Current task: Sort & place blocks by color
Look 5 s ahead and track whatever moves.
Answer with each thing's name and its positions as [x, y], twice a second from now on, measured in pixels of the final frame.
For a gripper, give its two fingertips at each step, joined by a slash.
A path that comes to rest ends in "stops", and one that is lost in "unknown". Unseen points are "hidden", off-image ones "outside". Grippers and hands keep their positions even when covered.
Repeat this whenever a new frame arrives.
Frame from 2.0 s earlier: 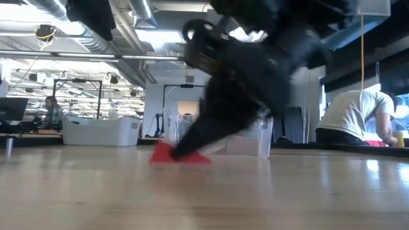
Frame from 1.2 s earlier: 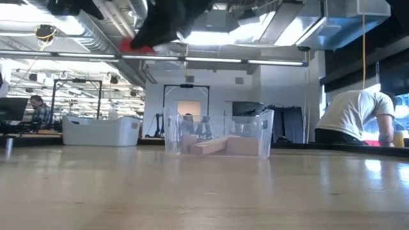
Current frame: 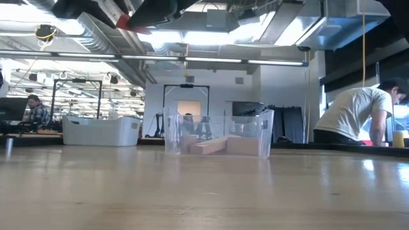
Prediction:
red block: [132, 24] [131, 22] [127, 19] [127, 21] [114, 36] [109, 69] [120, 98] hidden hidden hidden hidden
robot's left gripper: [117, 28]/[129, 16] [121, 29]/[133, 16] [130, 34]/[140, 22] [133, 32]/[138, 26] [123, 43]/[128, 40] [113, 72]/[118, 72] [123, 101]/[128, 101] [122, 107]/[129, 107] [133, 61]/[134, 61] [118, 20]/[118, 20] outside
robot's right gripper: [129, 24]/[134, 25] [130, 24]/[134, 24] [126, 18]/[130, 19] [126, 19]/[130, 20] [134, 17]/[140, 19] [175, 27]/[177, 27] [189, 45]/[191, 44] [190, 46]/[192, 45] [202, 21]/[203, 21] [248, 8]/[248, 8] outside

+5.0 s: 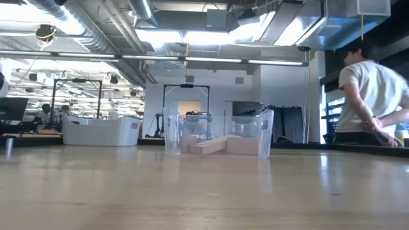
robot's left gripper: outside outside outside outside outside [87, 0]/[87, 0] [106, 37]/[106, 37] [108, 43]/[108, 43] stops
robot's right gripper: outside [337, 12]/[337, 12] [338, 18]/[338, 18] outside outside [360, 1]/[360, 1] outside [361, 0]/[361, 0] [352, 30]/[352, 30] [361, 32]/[361, 32] [364, 20]/[364, 20]

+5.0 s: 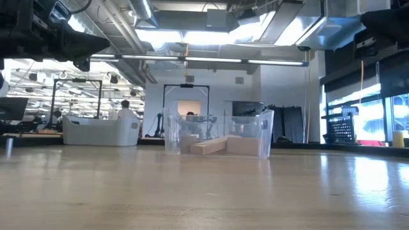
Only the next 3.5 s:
robot's right gripper: [364, 20]/[364, 20] [363, 24]/[363, 24] [363, 33]/[363, 33] stops

